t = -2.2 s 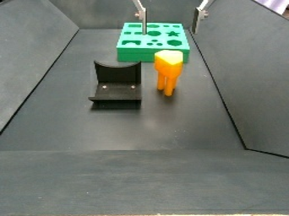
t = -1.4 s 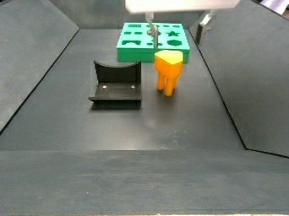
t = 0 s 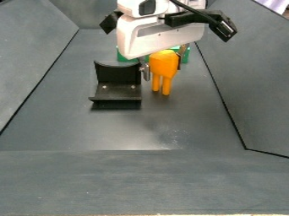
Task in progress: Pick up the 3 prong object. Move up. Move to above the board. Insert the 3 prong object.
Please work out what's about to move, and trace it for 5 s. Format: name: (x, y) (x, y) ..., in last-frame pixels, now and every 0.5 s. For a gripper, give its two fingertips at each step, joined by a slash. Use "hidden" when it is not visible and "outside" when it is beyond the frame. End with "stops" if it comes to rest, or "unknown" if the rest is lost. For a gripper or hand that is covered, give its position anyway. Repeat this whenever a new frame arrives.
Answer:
orange three-prong object: (163, 70) (163, 70) (163, 70) (163, 70) (163, 70) (161, 69) (159, 69) (157, 65) (161, 45) (170, 19) (181, 2)
gripper: (148, 79)/(175, 69) (145, 77)/(176, 72) (144, 73)/(176, 75) (144, 69)/(174, 76) (146, 68)/(173, 78) (154, 71)/(166, 75) (152, 70)/(164, 75) (150, 67)/(162, 72) (151, 50)/(164, 55) (163, 20)/(177, 24) outside

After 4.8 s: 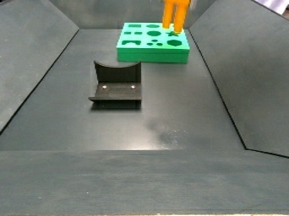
orange three-prong object: (177, 2) (187, 0) hidden hidden hidden hidden hidden hidden hidden hidden hidden
gripper: (169, 1)/(184, 5) outside outside outside outside outside outside outside outside outside outside

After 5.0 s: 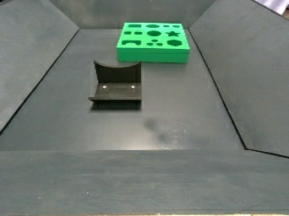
orange three-prong object: hidden hidden hidden (146, 1) (149, 4) (152, 12) (154, 17) (155, 22) (157, 26) (157, 33) (158, 39)
gripper: outside outside outside outside (142, 1)/(155, 1) (146, 14)/(159, 14) (147, 24)/(159, 24) (148, 27)/(160, 27) (150, 29)/(162, 30) (151, 37)/(162, 38) (151, 43)/(162, 43)

